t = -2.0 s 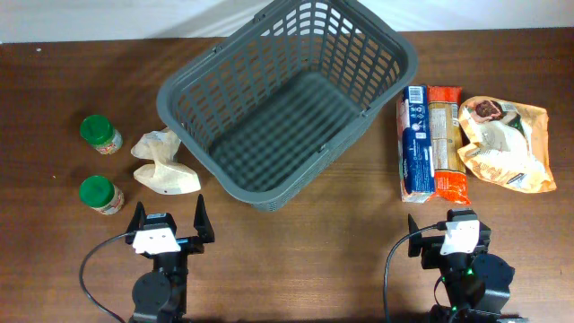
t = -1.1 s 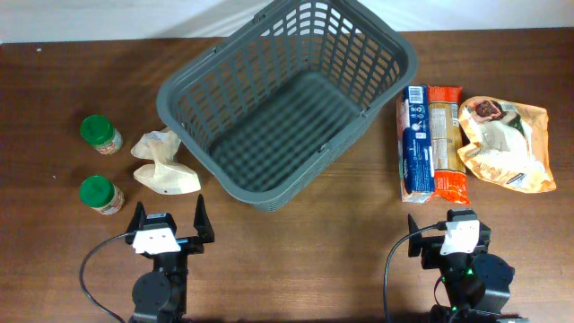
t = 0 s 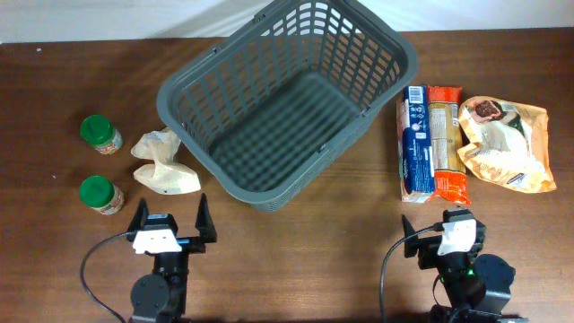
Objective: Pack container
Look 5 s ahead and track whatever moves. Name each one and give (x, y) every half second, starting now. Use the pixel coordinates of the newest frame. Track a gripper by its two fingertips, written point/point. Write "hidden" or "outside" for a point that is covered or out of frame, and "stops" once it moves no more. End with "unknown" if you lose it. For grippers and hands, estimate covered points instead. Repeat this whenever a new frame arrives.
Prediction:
grey plastic basket: (287, 100) (287, 100) (287, 100) (287, 100) (287, 100) (287, 100) (290, 97) (296, 90) (302, 84) stops
robot's left gripper: (156, 197)/(203, 196) (119, 181)/(177, 177) (139, 102)/(198, 100) (183, 114)/(236, 118) (265, 162)/(265, 162) (314, 207)/(314, 207) (313, 201)/(313, 201) (291, 182)/(291, 182) (256, 157)/(256, 157) (242, 150)/(242, 150) (133, 115)/(133, 115)
robot's right gripper: (407, 216)/(452, 207) (409, 206)/(459, 183) (437, 121)/(487, 108) (423, 87)/(435, 86) (383, 71)/(383, 71) (371, 74)/(371, 74) (372, 80)/(373, 80) (375, 97)/(375, 97) (379, 113)/(379, 113) (387, 96)/(387, 96) (492, 69)/(492, 69)

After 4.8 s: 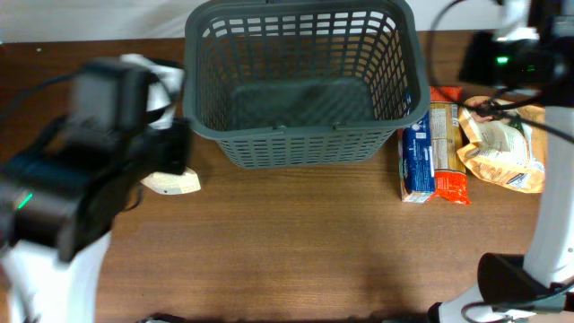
orange food pouch: (507, 144) (507, 144) (507, 144) (507, 144) (512, 142) (493, 82) (420, 37) (336, 50) (318, 86) (317, 104) (317, 104)
robot's left gripper: (182, 115)/(182, 115) (109, 116)/(109, 116) (104, 117)/(120, 113) (116, 123)/(131, 120) (101, 134)/(157, 121) stops
robot's right gripper: (467, 65)/(467, 65) (524, 84)/(524, 85) (492, 134)/(537, 152) (480, 143)/(520, 158) (503, 147)/(506, 149) (503, 129)/(506, 130) (422, 25)/(425, 24) (336, 68)/(338, 67) (324, 88)/(344, 80) (451, 6)/(512, 4) (491, 82)/(524, 97)

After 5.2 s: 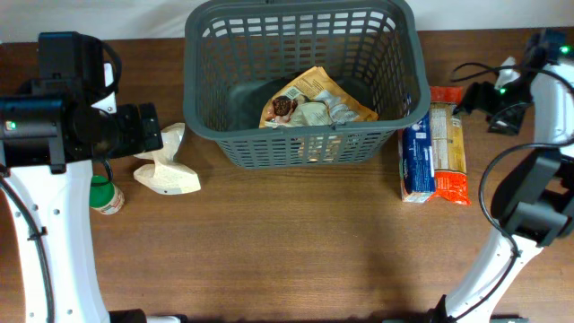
red-ended spaghetti packet: (447, 144) (447, 144) (449, 143) (454, 85) (382, 44) (309, 52) (308, 70) (308, 84) stops
blue tissue multipack: (415, 144) (415, 144) (415, 144) (415, 144) (415, 144) (415, 144) (415, 144) (415, 144) (415, 144) (418, 146) (502, 66)
robot's right gripper: (457, 111)/(486, 125) (430, 126)/(459, 134) (448, 135)/(449, 135) (494, 37)/(494, 37) (351, 36)/(351, 36) (312, 69)/(312, 65) (313, 52)/(343, 14) (543, 17)/outside (423, 110)/(454, 126) (410, 139)/(417, 142) (486, 64)/(490, 65)

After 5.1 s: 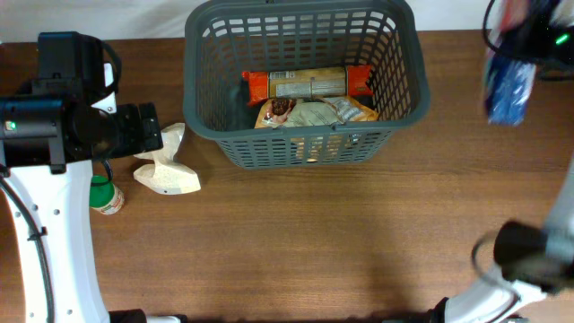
blue tissue multipack: (513, 56) (411, 53) (321, 55) (306, 83) (300, 82) stops
crumpled beige bag: (165, 161) (165, 161) (165, 161) (165, 161) (165, 161) (165, 161) (165, 161) (165, 162) (164, 163) (164, 164) (153, 126)
robot's left gripper: (101, 135)/(157, 121) (101, 135)/(157, 121) (101, 135)/(157, 121) (101, 135)/(157, 121) (99, 135)/(155, 122) (95, 127)/(151, 114) (129, 103)/(176, 91) (116, 121)/(156, 102) (147, 158)/(181, 148) (169, 165)/(172, 164) (156, 122)/(156, 122)
robot's right gripper: (508, 33)/(512, 34) (367, 22)/(371, 16) (316, 58)/(317, 54) (307, 75)/(327, 36) outside outside (572, 33)/outside stops

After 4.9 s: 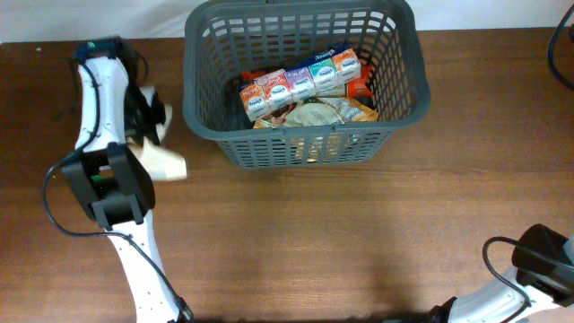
crumpled beige bag: (156, 145) (135, 2) (336, 32) (343, 85) (339, 106) stops
green-lidded jar: hidden (101, 135) (101, 135) (101, 135) hidden (101, 135) (101, 135) (101, 135) (101, 135) (101, 135) (95, 112)
robot's left gripper: (161, 140)/(161, 140) outside (317, 38)/(317, 38) (351, 91)/(352, 99) (286, 12)/(315, 54) (86, 69)/(134, 60) (77, 135)/(115, 116) (86, 138)/(121, 121) (98, 152)/(131, 135) (102, 148)/(125, 136) (103, 149)/(124, 138)

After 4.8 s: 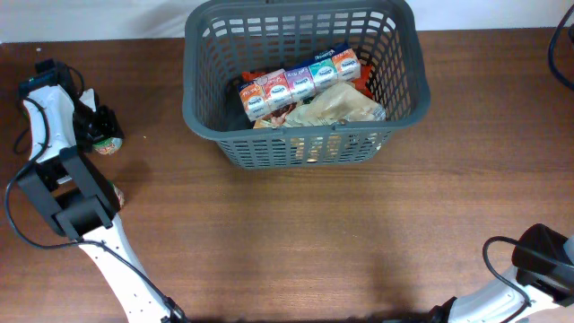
green-lidded jar: (101, 135) (86, 78) (210, 36) hidden hidden hidden (252, 142) stops
robot's left gripper: (104, 147)/(124, 137) (78, 95)/(101, 84) (205, 6)/(229, 28) (258, 77)/(272, 100) (252, 118)/(264, 139) (240, 84)/(265, 116) (43, 65)/(100, 57) (83, 178)/(116, 155) (96, 210)/(130, 190) (98, 211)/(131, 191) (101, 207)/(127, 192)

